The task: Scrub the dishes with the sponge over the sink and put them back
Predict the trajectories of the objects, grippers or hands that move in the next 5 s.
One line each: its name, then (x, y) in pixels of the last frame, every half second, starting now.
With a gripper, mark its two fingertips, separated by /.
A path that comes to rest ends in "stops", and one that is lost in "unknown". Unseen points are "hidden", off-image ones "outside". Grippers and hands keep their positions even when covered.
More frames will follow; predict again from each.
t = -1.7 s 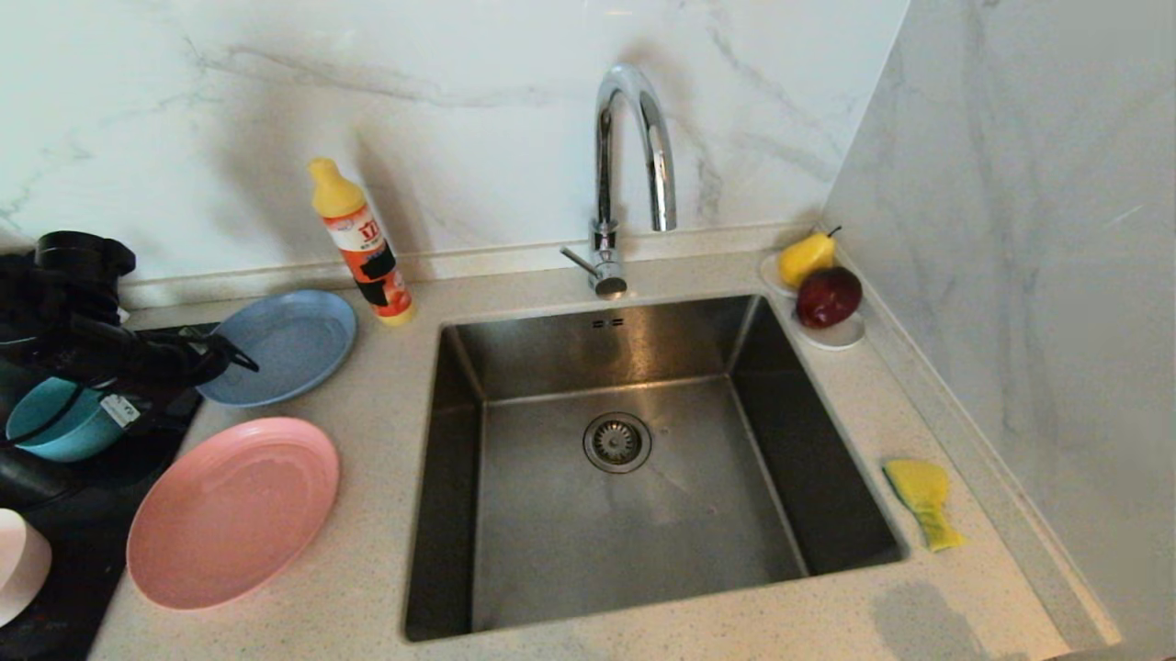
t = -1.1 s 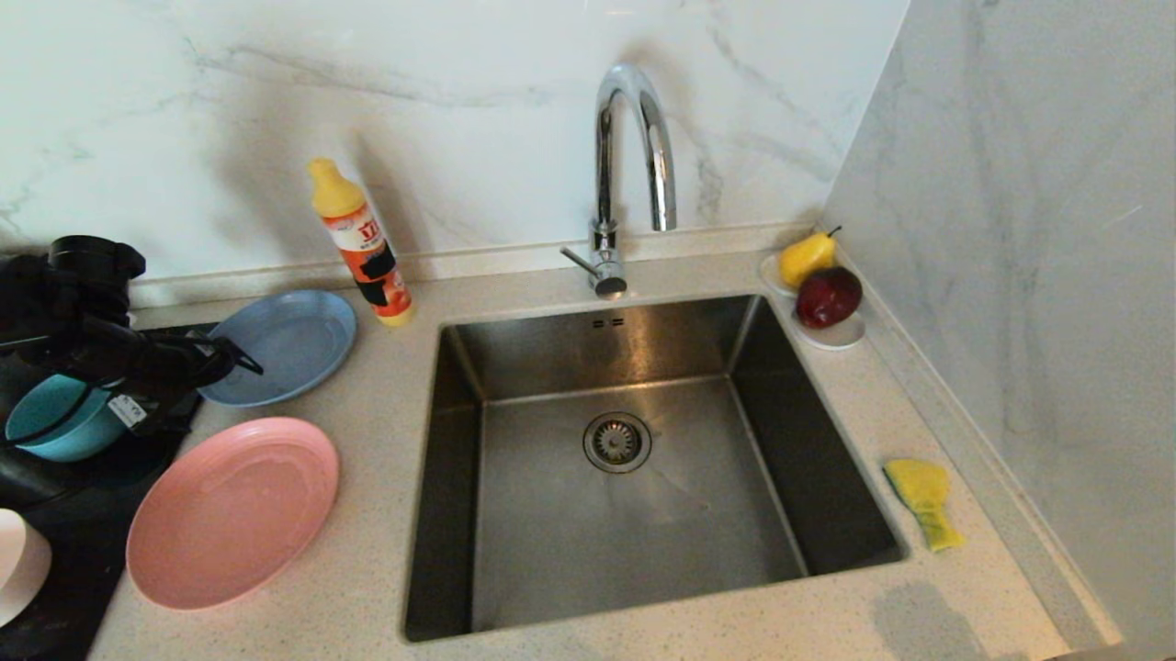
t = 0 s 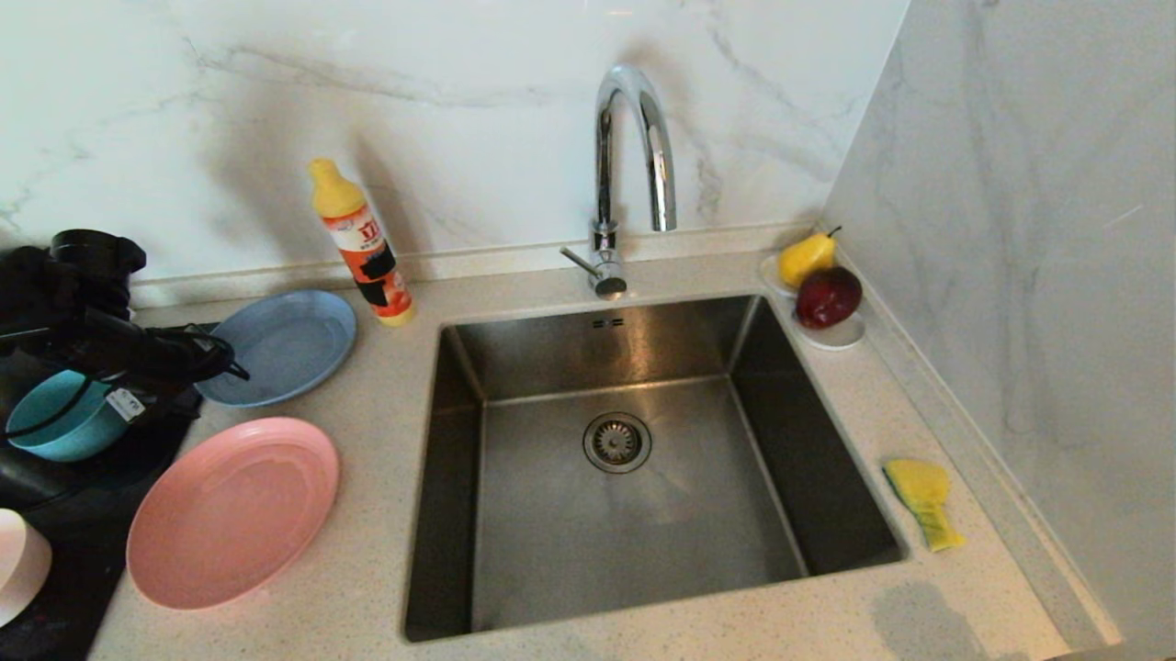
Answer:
blue plate: (274, 347) (265, 345) (257, 344) (235, 328) (195, 347) (178, 407) (183, 466) (200, 485) (216, 486) (220, 494) (226, 509)
robot's left gripper: (193, 414)/(239, 376) (206, 399)/(207, 398) (178, 387)/(179, 387) (148, 362)/(149, 362) (85, 368)/(86, 368) (54, 423)/(56, 423) (62, 488)/(64, 488) (83, 508)/(84, 507) (110, 521)/(111, 520) (116, 531)/(117, 530) (98, 543)/(133, 521)

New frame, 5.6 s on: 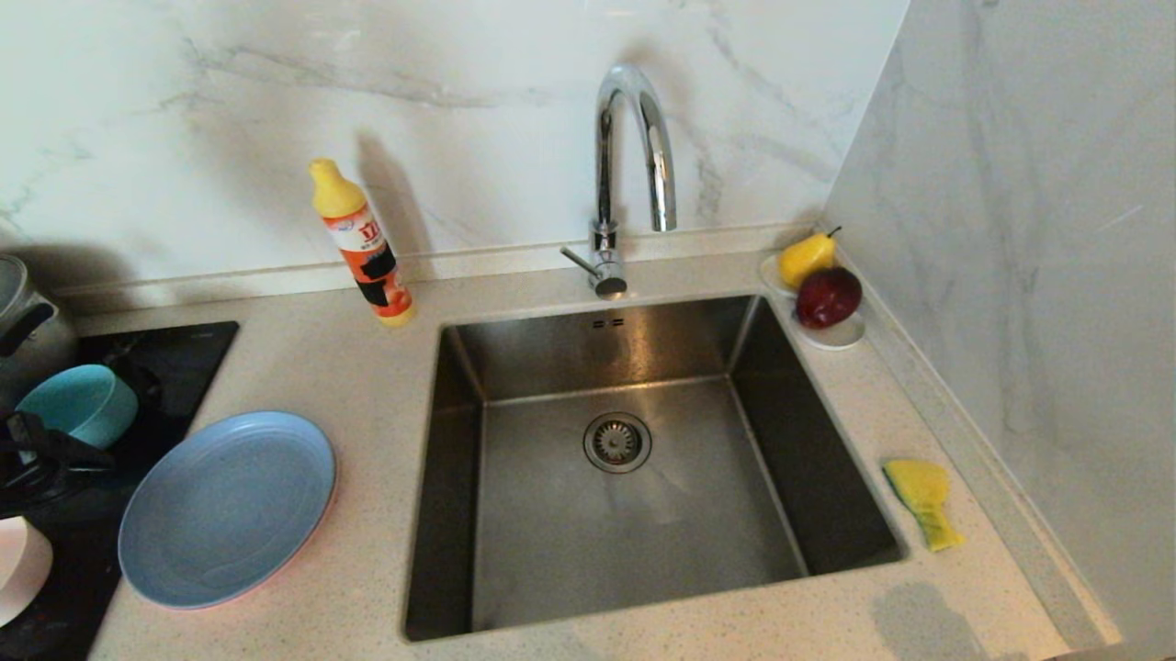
pink bowl: (4, 569) (4, 569) (4, 569) (4, 569) (3, 577) (1, 597) (0, 622) hidden (6, 588) (60, 568) (152, 534)
robot's left gripper: (22, 509)/(105, 462) outside outside outside/(22, 552) outside/(51, 561) outside/(52, 572) (0, 606)/(2, 604) outside outside (131, 504)/(133, 503) (225, 485)/(226, 484)

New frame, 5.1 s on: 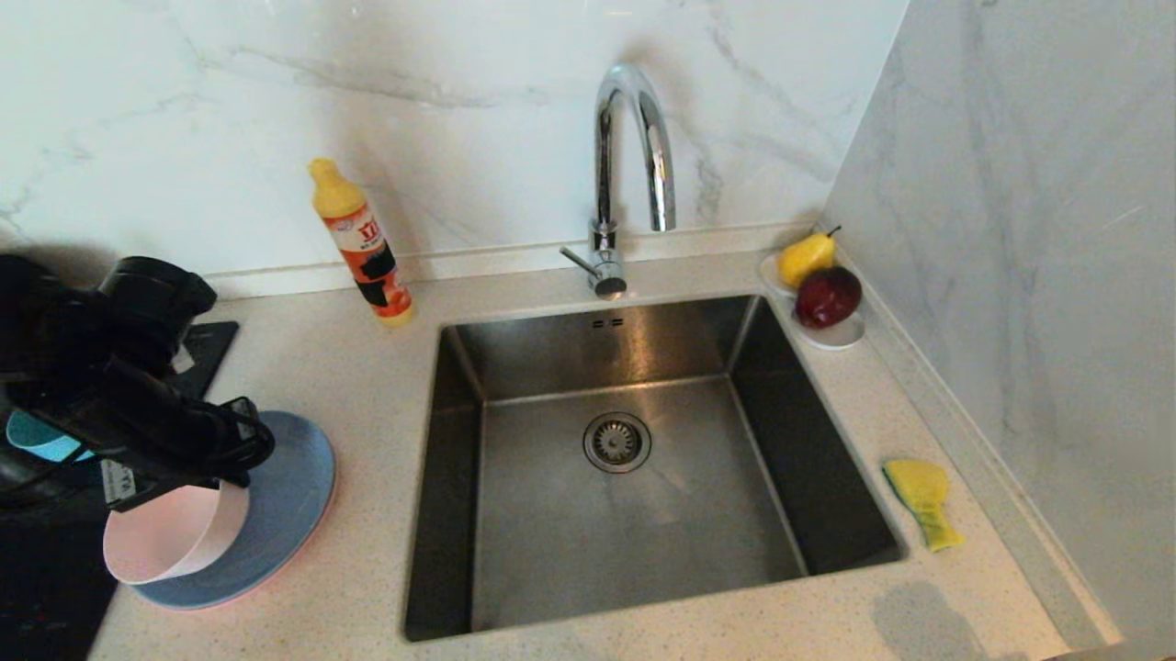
pink bowl: (176, 525) (193, 509) (199, 498) stops
robot's left gripper: (235, 485)/(237, 484) (251, 473)/(253, 473) (252, 461)/(253, 461) (222, 466)/(275, 439) (140, 389)/(181, 367) (67, 342)/(69, 342) (53, 360)/(117, 337) (73, 374)/(156, 346) (82, 385)/(171, 354) (94, 396)/(173, 367) (135, 391)/(140, 389)

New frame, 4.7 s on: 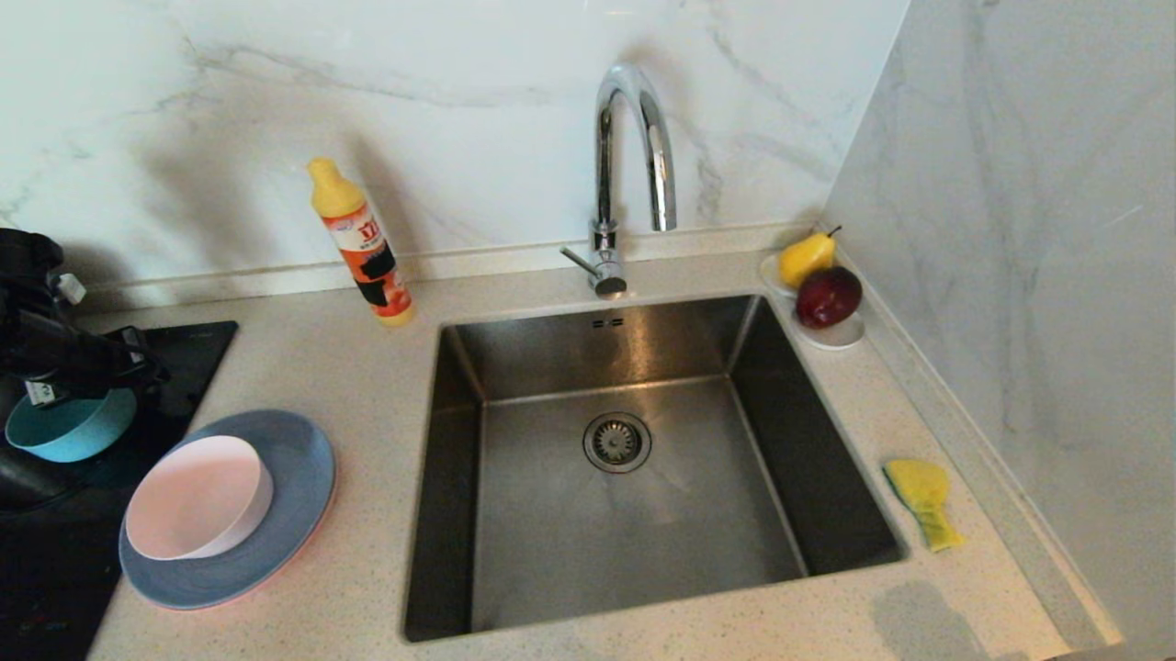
teal bowl: (72, 413) (79, 413) (94, 410) (111, 406) (141, 446) (165, 458) (176, 452) (165, 453) (152, 490) (162, 496) (180, 492)
robot's left gripper: (110, 394)/(161, 375) (135, 390)/(137, 389) (132, 375)/(135, 374) (174, 368)/(176, 367) (211, 406)/(214, 405) (233, 416)/(236, 415) (245, 420)/(247, 419) (227, 409)/(230, 408) (221, 447)/(224, 446) (222, 454)/(225, 453) (199, 449)/(259, 432)

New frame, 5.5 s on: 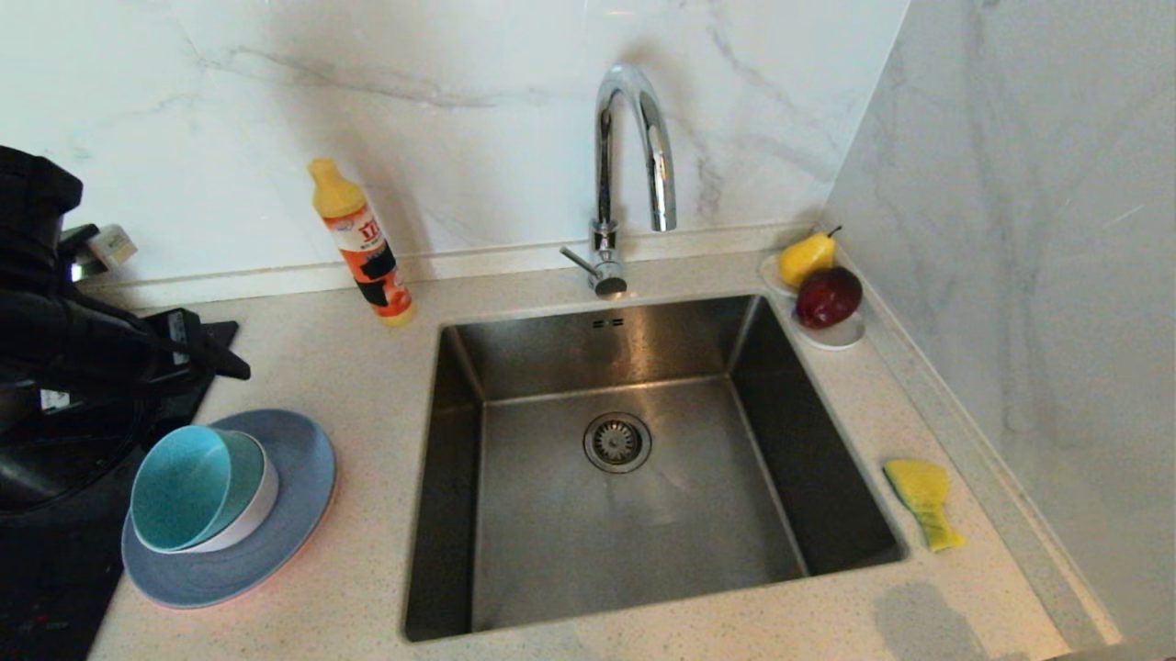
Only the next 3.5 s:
robot's left gripper: (166, 393)/(241, 371) (213, 233)/(214, 233) (170, 238)/(171, 238) (33, 566)/(34, 567) outside outside outside outside

